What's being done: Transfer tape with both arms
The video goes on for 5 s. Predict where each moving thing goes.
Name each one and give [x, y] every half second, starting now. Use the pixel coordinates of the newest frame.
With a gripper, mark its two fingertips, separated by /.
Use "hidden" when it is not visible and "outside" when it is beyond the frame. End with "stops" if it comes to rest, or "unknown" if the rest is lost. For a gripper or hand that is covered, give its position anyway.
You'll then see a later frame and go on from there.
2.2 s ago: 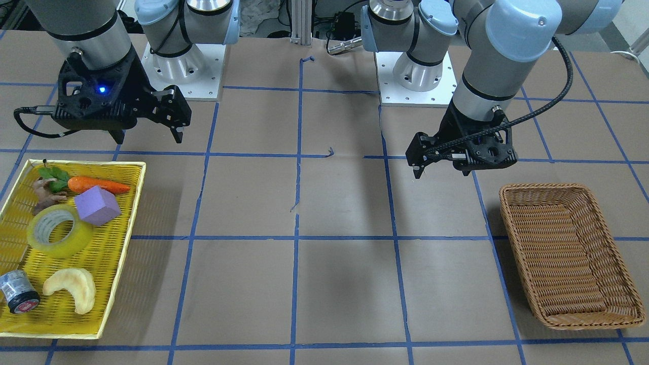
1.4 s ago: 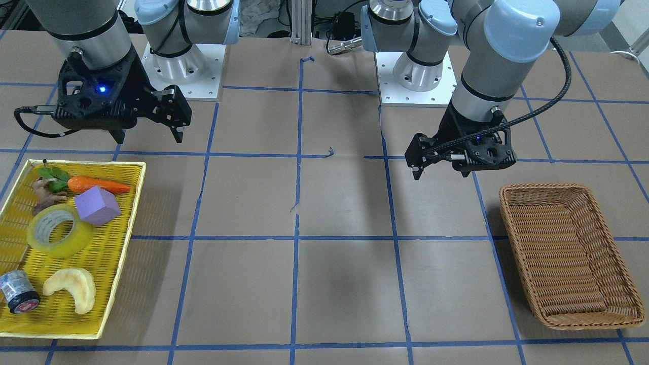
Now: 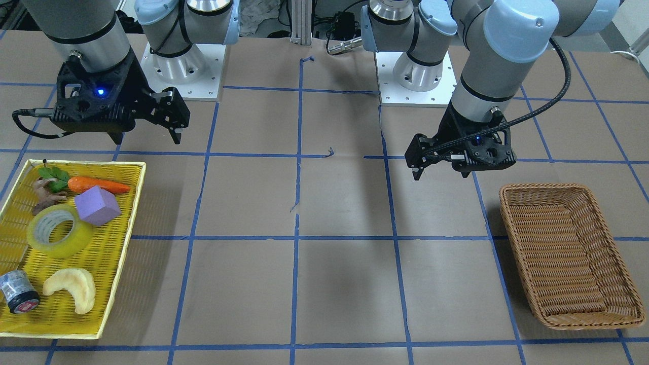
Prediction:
yellow tape roll: [59, 231] [59, 231] [59, 231] [59, 231] [58, 231] [57, 230] [56, 229] [59, 233] [85, 241] [213, 245] [269, 225]
robot's left gripper: [460, 175]/[417, 178] [460, 175]/[416, 177] [460, 174]/[416, 177] [464, 169]/[419, 170] [461, 164]/[415, 163] stops
robot's right gripper: [177, 139]/[124, 139] [167, 143]/[113, 142] [112, 159]/[55, 163] [37, 195]/outside [49, 220]/[6, 237] [55, 230]/[18, 244] [46, 235]/[35, 240] [18, 235]/[7, 239] [63, 249]/[51, 252] [197, 250]/[187, 251] [281, 225]/[272, 225]

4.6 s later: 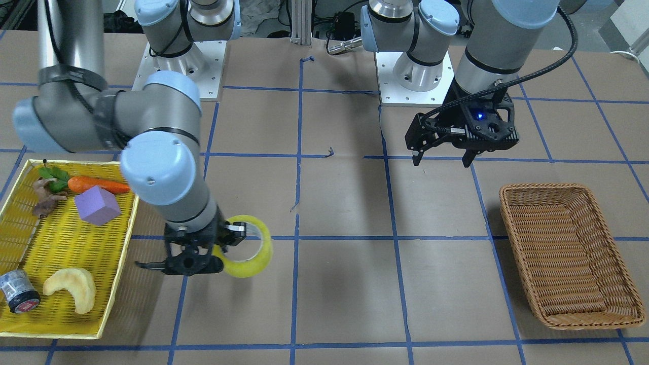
yellow tape roll: [243, 246] [277, 219] [299, 195] [295, 185] [293, 188] [293, 188] [293, 188] [293, 188] [293, 188] [335, 192] [404, 200]
robot's left gripper: [462, 165]/[416, 164] [461, 165]/[416, 164] [460, 167]/[415, 166] [458, 169]/[414, 168] [455, 174]/[411, 174] [430, 186]/[387, 186] [370, 195]/[331, 193] [336, 194]/[301, 192] [330, 190]/[297, 187] [319, 191]/[309, 190] [337, 197]/[328, 197]
robot's right gripper: [224, 246]/[214, 247] [288, 217]/[279, 217] [282, 191]/[274, 191] [282, 184]/[272, 184] [296, 189]/[260, 190] [254, 174]/[209, 174] [211, 141]/[160, 143] [200, 138]/[149, 139] stops

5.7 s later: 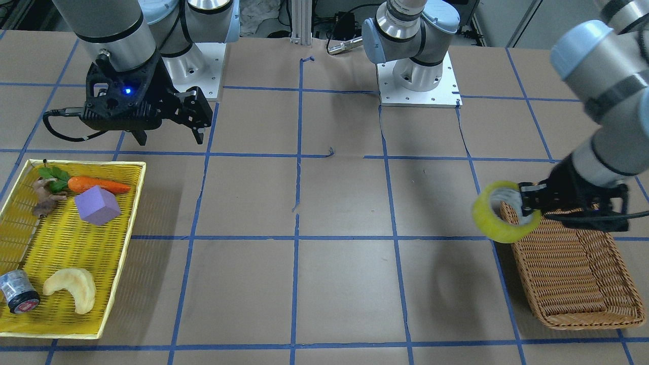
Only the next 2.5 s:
yellow tape roll: [506, 212] [540, 229] [572, 245] [570, 246] stops
robot's left gripper: [527, 213]/[517, 212] [598, 221]/[590, 221] [605, 235]/[589, 235] [610, 226]/[569, 224] [549, 184]/[505, 188] [468, 157]/[421, 158]

